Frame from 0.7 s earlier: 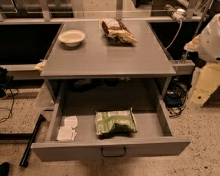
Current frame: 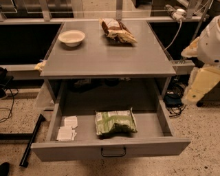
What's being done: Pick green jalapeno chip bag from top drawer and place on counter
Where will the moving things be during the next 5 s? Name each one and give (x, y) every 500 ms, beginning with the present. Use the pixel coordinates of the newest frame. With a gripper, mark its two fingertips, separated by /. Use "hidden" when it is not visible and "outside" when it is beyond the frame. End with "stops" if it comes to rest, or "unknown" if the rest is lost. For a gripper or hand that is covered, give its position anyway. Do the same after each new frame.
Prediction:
robot gripper: (186, 103)/(182, 54) (168, 93)/(167, 74) (154, 94)/(153, 86) (141, 101)/(140, 95) (129, 108)/(127, 104) (121, 111)/(120, 108) (117, 118)/(115, 107) (114, 125)/(112, 103) (113, 134)/(111, 95) (112, 135)/(110, 98) (114, 136)/(111, 103)

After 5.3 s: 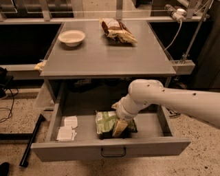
green jalapeno chip bag: (116, 122) (120, 120) (124, 117) (136, 108) (148, 85) (155, 65) (153, 59) (139, 54) (128, 48) (121, 49) (118, 51)
robot gripper: (115, 136)/(112, 107) (118, 129)/(117, 107) (122, 122)/(121, 108) (133, 113)/(133, 99) (143, 91)/(146, 75) (148, 71)/(152, 53) (146, 65)/(150, 47) (134, 60)/(138, 43) (124, 54)/(126, 38) (118, 54)/(120, 40) (115, 56)/(117, 42)

